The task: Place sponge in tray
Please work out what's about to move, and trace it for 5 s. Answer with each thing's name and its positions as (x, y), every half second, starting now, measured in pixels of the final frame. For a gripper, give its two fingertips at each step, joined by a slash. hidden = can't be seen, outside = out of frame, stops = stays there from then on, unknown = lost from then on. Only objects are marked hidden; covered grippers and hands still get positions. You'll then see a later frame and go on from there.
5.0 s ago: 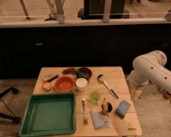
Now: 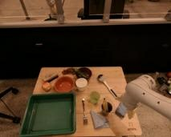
robot's right gripper: (129, 118)/(115, 99) (128, 118)/(114, 100) (128, 119)/(114, 101) (128, 119)/(114, 102) (127, 119)/(113, 102) (127, 119)/(113, 103) (126, 119)/(113, 102) (125, 119)/(112, 102) (126, 115)/(113, 100) (128, 114)/(113, 101) (130, 114)/(114, 102)

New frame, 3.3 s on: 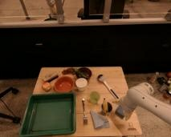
robot's right gripper: (125, 119)/(112, 102) (126, 117)/(113, 101) (128, 114)/(113, 100) (129, 114)/(113, 102) (131, 114)/(116, 102) (132, 115)/(116, 103) (129, 115)/(114, 102) (128, 115)/(113, 103) (128, 116)/(112, 103) (127, 117)/(112, 104) (127, 119)/(112, 105)

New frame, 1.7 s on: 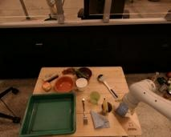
robot's right gripper: (130, 114)/(114, 102) (131, 114)/(116, 102) (130, 115)/(115, 102) (130, 115)/(114, 102) (128, 116)/(113, 103) (128, 117)/(112, 104) (127, 118)/(112, 104) (127, 119)/(112, 105) (127, 120)/(112, 106) stops

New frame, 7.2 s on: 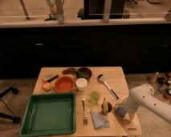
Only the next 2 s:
robot's right gripper: (129, 120)/(115, 106) (130, 118)/(115, 105) (130, 117)/(115, 104) (125, 112)/(118, 106) (123, 108)/(122, 107)

